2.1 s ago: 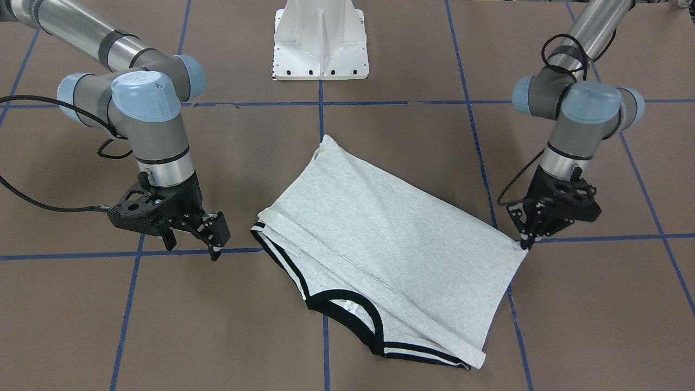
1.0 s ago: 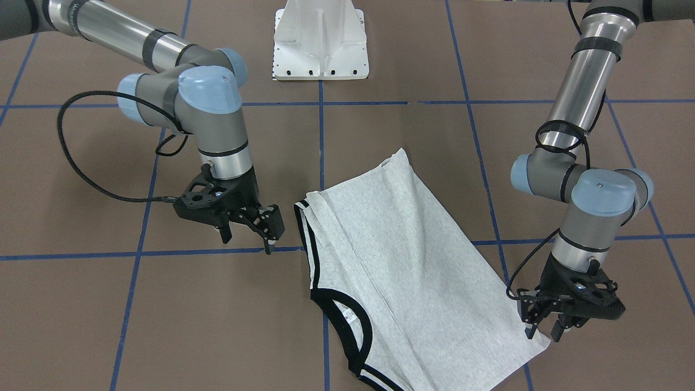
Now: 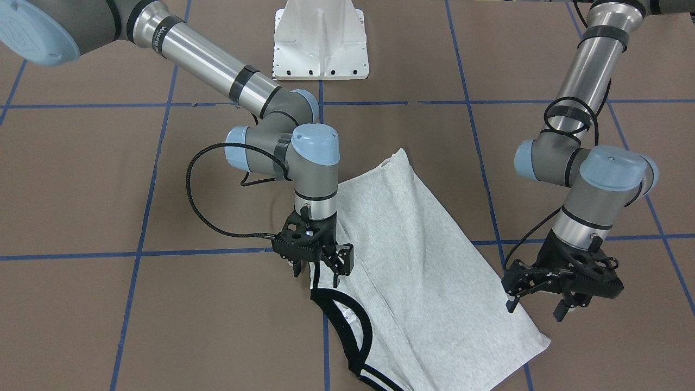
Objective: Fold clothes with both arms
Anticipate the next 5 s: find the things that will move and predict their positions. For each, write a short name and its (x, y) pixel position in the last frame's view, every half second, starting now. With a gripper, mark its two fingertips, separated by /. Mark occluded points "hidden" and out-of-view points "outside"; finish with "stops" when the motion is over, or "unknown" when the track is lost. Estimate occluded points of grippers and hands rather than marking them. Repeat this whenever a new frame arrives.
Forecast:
grey T-shirt with black trim: (413, 287) (413, 287) (413, 287) (391, 273) (361, 255) (346, 245) stops
robot's left gripper: (555, 319)/(510, 310) (554, 319)/(509, 310) (552, 318)/(508, 309) (549, 317)/(505, 308) (547, 316)/(503, 307) (546, 310)/(503, 301) (544, 308)/(500, 298) stops
robot's right gripper: (335, 286)/(298, 275) (331, 281)/(307, 275) (325, 278)/(316, 275) (311, 256)/(310, 256) (282, 204)/(281, 204) (272, 189)/(262, 188) (303, 196)/(267, 191) (328, 237)/(287, 230) (314, 248)/(274, 241) stops

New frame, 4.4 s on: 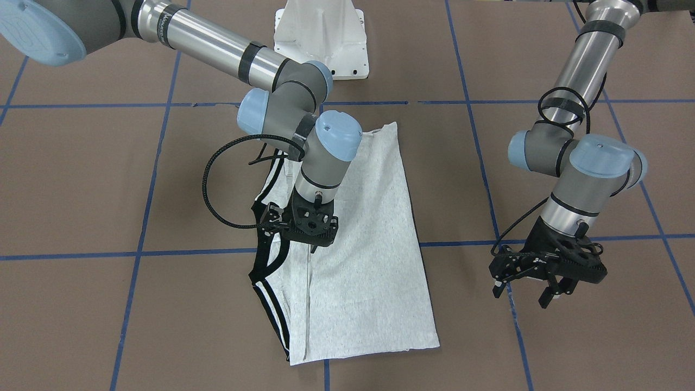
robot's right gripper: (310, 250)/(271, 242) (312, 247)/(274, 240) (308, 247)/(270, 241) (291, 249)/(253, 246) (266, 244)/(226, 241) (252, 236)/(211, 233) (296, 223)/(255, 221) (309, 206)/(271, 206) (308, 184)/(272, 184) (300, 168)/(264, 169) (285, 165)/(250, 164)

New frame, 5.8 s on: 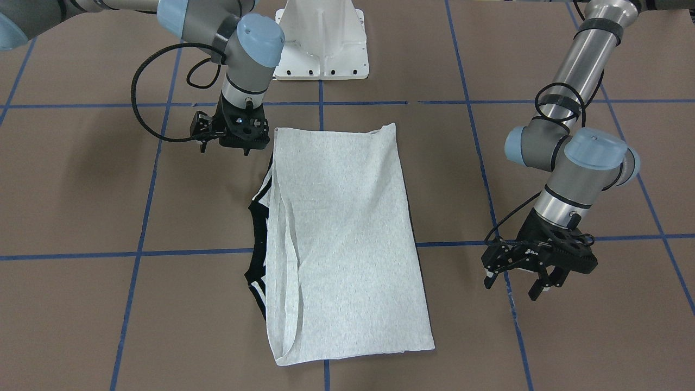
robot's left gripper: (529, 298)/(487, 287) (513, 260)/(477, 249) (485, 181)/(454, 168) (440, 148)/(411, 141) (407, 142)/(383, 139) (399, 141)/(383, 139) (394, 139)/(382, 138) (384, 136)/(384, 136) stops
robot's right gripper: (245, 153)/(206, 151) (282, 149)/(242, 149) (298, 126)/(262, 123) (303, 121)/(269, 120) (303, 122)/(269, 121) (303, 122)/(270, 122) (304, 122)/(271, 121) (301, 131)/(275, 126) (296, 143)/(272, 134) (306, 148)/(282, 139) (304, 149)/(288, 143)

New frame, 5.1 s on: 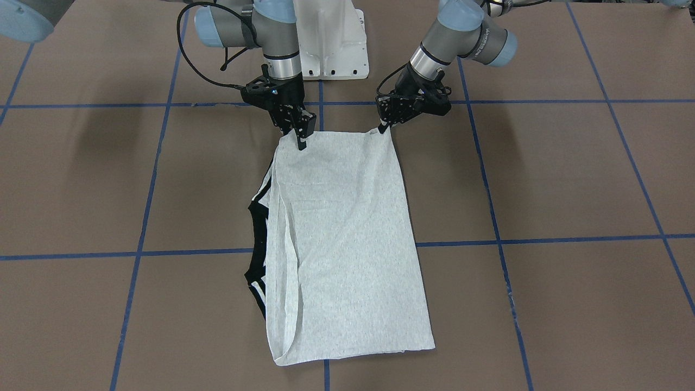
grey T-shirt with black trim: (341, 245) (334, 205) (327, 165) (322, 137) (323, 162) (325, 184) (325, 189) (326, 193) stops
robot's left gripper: (381, 133)/(380, 133) (378, 130)/(378, 129) (371, 85)/(370, 85) (378, 38)/(377, 37) (374, 101)/(373, 101) (383, 154)/(382, 154) (393, 194)/(392, 194) (408, 202)/(386, 200) (423, 198)/(384, 192) stops
robot's right gripper: (303, 150)/(290, 144) (298, 148)/(295, 147) (289, 102)/(286, 101) (274, 52)/(271, 51) (292, 123)/(288, 121) (284, 174)/(280, 172) (285, 206)/(281, 205) (296, 212)/(273, 204) (322, 185)/(287, 177) (305, 214)/(269, 204) (257, 270)/(218, 255)

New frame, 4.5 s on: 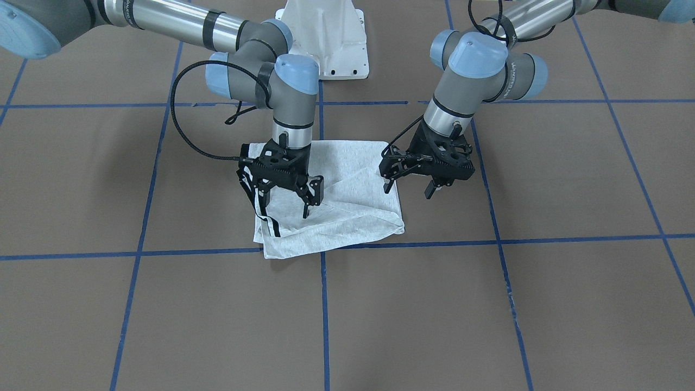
robot's left gripper: (424, 197)/(386, 191) (425, 195)/(387, 189) (416, 184)/(380, 178) (397, 159)/(365, 152) (379, 150)/(361, 146) (378, 146)/(377, 146) (388, 137)/(370, 133) (391, 129)/(361, 120) (382, 142)/(352, 135) (387, 150)/(357, 145) (387, 149)/(357, 143)
robot's right gripper: (305, 216)/(268, 205) (255, 271)/(216, 256) (246, 270)/(204, 256) (252, 253)/(208, 241) (251, 252)/(208, 241) (252, 251)/(208, 240) (249, 247)/(206, 236) stops

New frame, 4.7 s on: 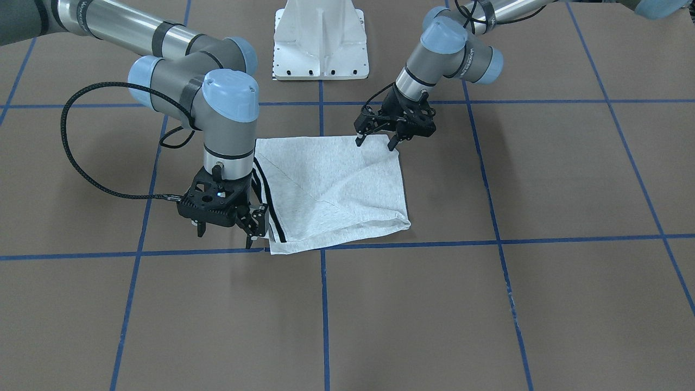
robot's left gripper: (387, 150)/(357, 145) (389, 146)/(359, 140) (447, 141)/(412, 132) (610, 142)/(564, 129) outside outside outside stops
robot's right gripper: (247, 246)/(204, 235) (252, 243)/(209, 234) (189, 235)/(141, 236) (23, 227)/outside outside outside outside outside outside outside outside

